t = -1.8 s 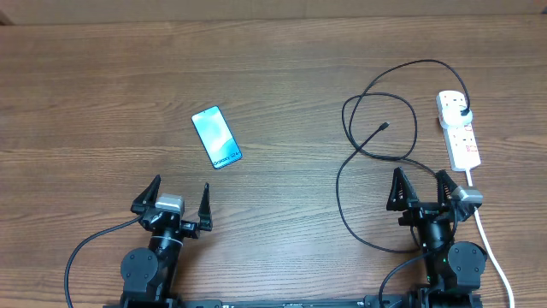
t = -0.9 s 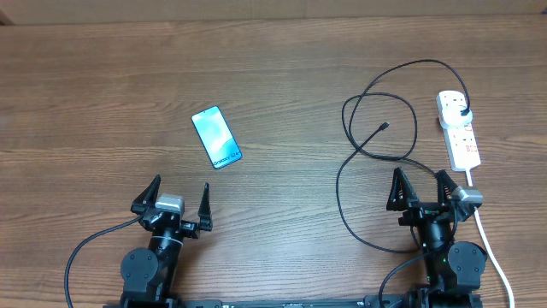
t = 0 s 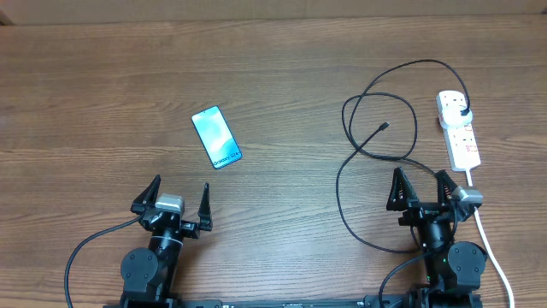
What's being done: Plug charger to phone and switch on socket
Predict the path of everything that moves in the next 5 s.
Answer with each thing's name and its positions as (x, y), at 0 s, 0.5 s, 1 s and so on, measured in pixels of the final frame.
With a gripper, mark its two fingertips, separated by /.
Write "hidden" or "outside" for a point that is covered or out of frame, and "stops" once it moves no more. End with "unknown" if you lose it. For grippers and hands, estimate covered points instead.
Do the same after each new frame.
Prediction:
robot's left gripper: (160, 178)/(206, 185) (160, 178)/(206, 185) (160, 178)/(206, 185) (160, 178)/(206, 185) (160, 180)/(206, 186) (150, 172)/(199, 178) (149, 127)/(200, 133) (188, 139)/(229, 138) (180, 129)/(221, 114) (190, 139)/(225, 119) (196, 136)/(230, 117)

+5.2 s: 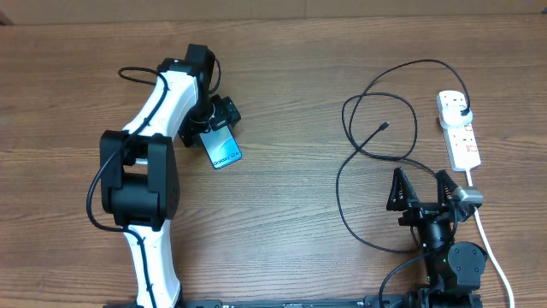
blue-screen smartphone: (217, 137) (217, 137) (216, 138) (215, 139) (215, 137) (224, 136) (243, 141) (260, 134) (267, 129) stops
robot's left gripper: (198, 143)/(231, 125) (199, 143)/(232, 126) (200, 146)/(230, 131) (202, 145)/(227, 133) (201, 140)/(227, 129) (213, 140)/(240, 129) (234, 150)/(259, 136) (253, 142)/(273, 122) (260, 137)/(277, 115) stops
robot's right gripper: (399, 170)/(439, 172) (399, 170)/(439, 172) (399, 170)/(439, 172) (399, 170)/(439, 172) (399, 170)/(439, 172) (399, 170)/(439, 172) (399, 170)/(439, 172) (399, 170)/(439, 172) (393, 173)/(398, 173) (374, 166)/(392, 172) (280, 151)/(312, 147)

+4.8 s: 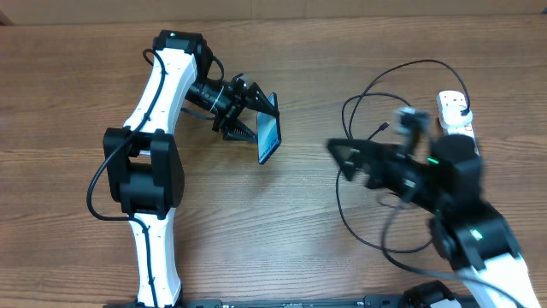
blue-screen smartphone: (268, 128) (269, 127) (270, 126) (271, 125) (271, 124) (271, 124) (270, 121) (279, 123) (299, 124) (314, 125) (311, 121)
robot's left gripper: (261, 136)/(278, 114) (261, 136)/(278, 114) (262, 134)/(278, 112) (263, 133)/(279, 111) (263, 133)/(279, 111) (263, 133)/(279, 111) (263, 132)/(279, 109) (243, 128)/(261, 96) (192, 94)/(209, 66) (131, 151)/(180, 145) (202, 170)/(208, 136)
robot's right gripper: (321, 145)/(351, 144) (263, 155)/(296, 151) (265, 131)/(302, 140) (253, 136)/(289, 143) (258, 128)/(280, 130) (262, 130)/(275, 131) (269, 130)/(274, 130) (284, 131)/(285, 131) (322, 129)/(322, 129) (322, 128)/(322, 128) (319, 125)/(319, 125)

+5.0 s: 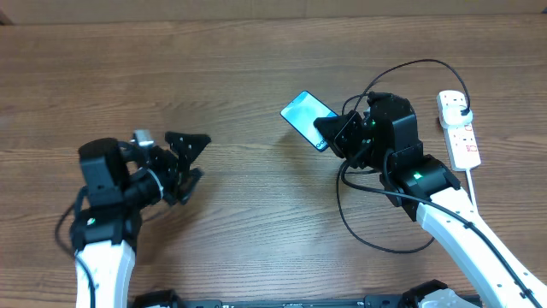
blue-screen smartphone: (311, 121) (281, 128) (258, 147) (255, 150) (253, 155) (253, 171) (257, 144) (270, 117) (277, 119) stops
robot's left gripper: (202, 170)/(208, 136) (235, 155)/(227, 116) (249, 154)/(244, 122) (251, 150)/(248, 129) (250, 143)/(250, 141) (248, 171)/(248, 170) (246, 156)/(246, 156) (278, 105)/(278, 105) stops
robot's right gripper: (319, 125)/(319, 125) (289, 133)/(289, 133) (268, 151)/(268, 152) (259, 160)/(259, 160) (259, 156)/(259, 157) (260, 161)/(281, 180) (317, 152)/(345, 180) (343, 136)/(365, 159) (367, 111)/(390, 131) (360, 131)/(380, 147) (362, 128)/(378, 140)

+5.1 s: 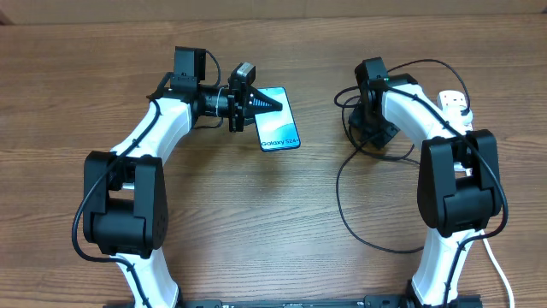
blue-screen smartphone: (276, 119) (276, 119) (276, 119) (276, 117) (272, 104) (271, 103) (278, 107) stops
black charger cable plug: hidden hidden hidden hidden (350, 131) (302, 156) (284, 154) (287, 149) (290, 151) (288, 149) (287, 148)
robot's left gripper: (281, 107)/(281, 107) (281, 107)/(281, 107) (281, 107)/(281, 107) (281, 105)/(281, 105) (278, 90)/(278, 89) (276, 91)/(276, 91) (286, 95)/(286, 95) stops
robot's right gripper: (364, 130)/(379, 142) (369, 134)/(373, 138) (370, 137)/(370, 137) (361, 133)/(361, 133) (366, 145)/(366, 145) (304, 189)/(304, 189) (289, 176)/(289, 176) (293, 172)/(293, 172) (296, 175)/(296, 175) (294, 173)/(294, 173) (293, 172)/(293, 172)

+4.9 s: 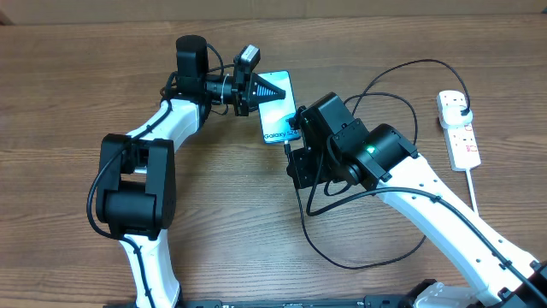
blue-screen smartphone: (279, 107) (279, 107) (280, 107) (280, 107) (282, 108) (282, 109) (282, 109) (279, 106) (277, 101) (298, 105) (342, 117)
robot's left gripper: (284, 94)/(284, 94) (285, 94)/(285, 94) (288, 95)/(288, 95) (287, 95)/(287, 95) (287, 95)/(287, 95) (288, 95)/(288, 95) (288, 96)/(288, 95) (287, 95)/(287, 95) (282, 88)/(282, 88) (301, 88)/(301, 88) (350, 102)/(350, 102)
robot's right gripper: (293, 172)/(293, 172) (293, 173)/(293, 173) (295, 172)/(295, 172) (293, 169)/(293, 169) (285, 167)/(301, 162) (276, 179)/(298, 170) (285, 164)/(297, 161) (287, 163)/(287, 163) (278, 154)/(284, 152) (274, 161)/(311, 149) (357, 162)/(416, 145)

